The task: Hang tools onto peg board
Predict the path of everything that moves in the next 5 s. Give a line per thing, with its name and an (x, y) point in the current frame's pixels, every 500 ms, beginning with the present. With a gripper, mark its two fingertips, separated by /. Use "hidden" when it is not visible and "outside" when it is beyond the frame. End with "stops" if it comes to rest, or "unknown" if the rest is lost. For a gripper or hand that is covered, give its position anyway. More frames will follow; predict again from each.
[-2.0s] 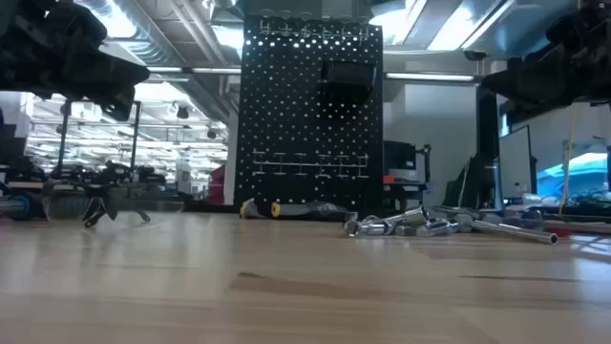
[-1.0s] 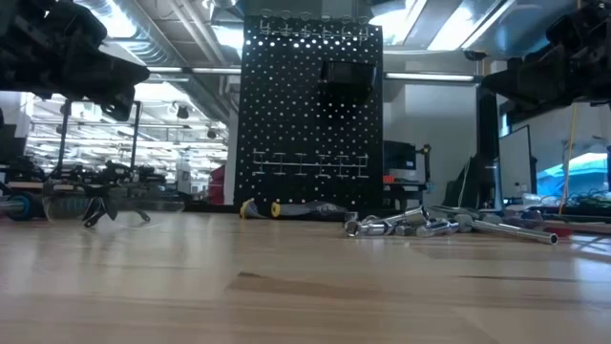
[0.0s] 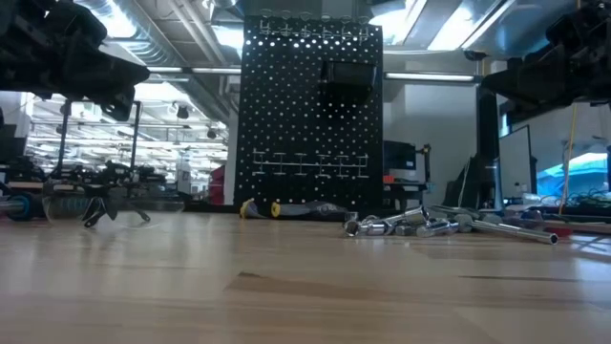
clear safety glasses: (113, 204) (113, 204) (113, 204) (113, 204) (113, 204) (113, 204) (113, 204) (113, 204) (115, 204) (129, 204) hidden
robot's left gripper: (147, 77)/(147, 77) (147, 77)/(147, 77) (147, 77)/(147, 77) (149, 70)/(149, 70) outside (162, 16)/(162, 16) (117, 108)/(117, 108) (108, 136)/(106, 134) (73, 169)/(60, 161) (97, 203)/(85, 202) (141, 171)/(138, 171)
robot's right gripper: (485, 84)/(483, 86) (485, 84)/(483, 86) (485, 84)/(483, 86) (485, 84)/(483, 86) (485, 84)/(483, 86) (485, 83)/(483, 85) (485, 82)/(483, 85) (485, 74)/(482, 77) (486, 64)/(483, 68) (486, 64)/(483, 67) (496, 14)/(493, 19)

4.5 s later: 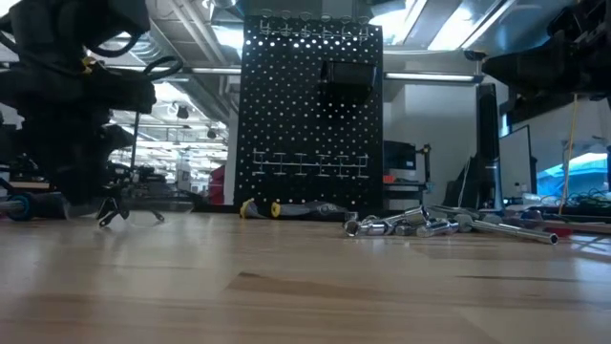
robot's left gripper: (97, 203)/(85, 202) (141, 171)/(138, 171) outside outside outside outside outside outside outside outside outside
robot's right gripper: (486, 64)/(483, 67) (496, 14)/(493, 19) outside outside outside outside outside outside outside outside outside

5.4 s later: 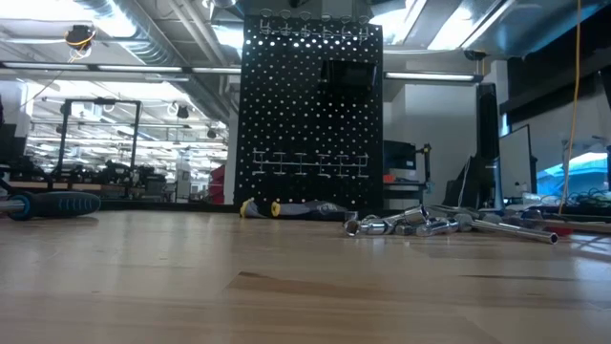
robot's right gripper: outside outside outside outside outside outside outside outside/(371, 17) (387, 24)/(380, 41) stops

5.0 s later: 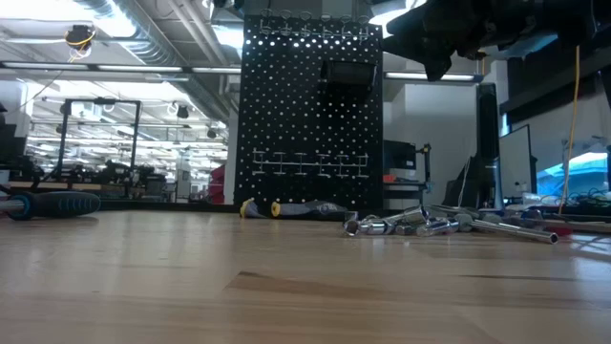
clear safety glasses: (249, 1) (249, 3) (250, 7) (251, 16) (252, 28) (252, 38) (250, 44) stops
robot's left gripper: outside outside outside outside (258, 25)/(258, 23) (256, 30)/(256, 29) (256, 41)/(257, 40) (253, 51)/(254, 50) (238, 34)/(242, 27) (238, 3)/outside (213, 22)/(215, 11)

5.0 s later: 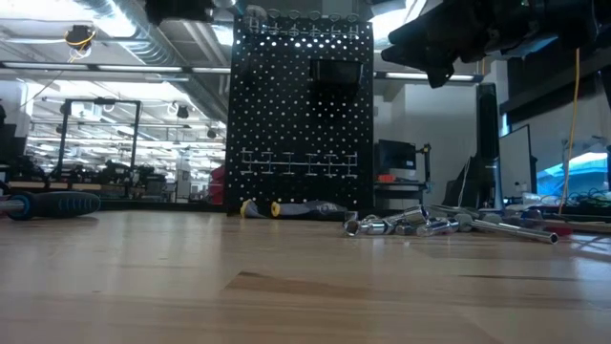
blue-handled screwdriver: (556, 223) (556, 223) (556, 223) (556, 223) (556, 223) (556, 223) (556, 223) (556, 223) (552, 218) (516, 194) (458, 142)
robot's left gripper: (213, 22)/(215, 11) (211, 93)/(213, 84) (266, 111)/(265, 100) (255, 132)/(254, 121) (254, 132)/(252, 120) (251, 137)/(249, 125) (251, 137)/(249, 125) (251, 137)/(249, 125) (251, 137)/(249, 125) (251, 137)/(249, 125) (248, 141)/(246, 130)
robot's right gripper: (390, 39)/(384, 56) (388, 40)/(382, 57) (382, 52)/(378, 68) (413, 117)/(420, 124) (495, 165)/(498, 166) (513, 180)/(523, 181) (500, 210)/(520, 211) (501, 225)/(522, 226) (502, 227)/(511, 227) (474, 202)/(484, 203) (423, 138)/(431, 143)

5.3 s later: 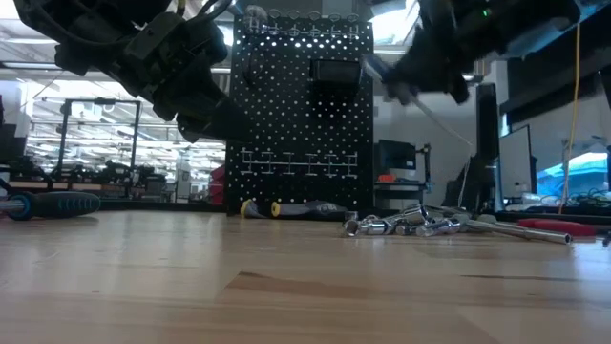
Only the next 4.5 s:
blue-handled screwdriver: (414, 100) (384, 32) hidden hidden hidden hidden (272, 2) (272, 4) (272, 9) (273, 13)
robot's left gripper: (249, 139)/(247, 128) (250, 139)/(248, 128) (258, 128)/(256, 117) (258, 127)/(257, 117) (256, 131)/(254, 122) (255, 132)/(253, 123) (256, 131)/(254, 122) (253, 136)/(250, 128) (248, 144)/(245, 135) (248, 143)/(246, 135)
robot's right gripper: (382, 80)/(387, 90) outside outside outside outside outside outside outside outside outside

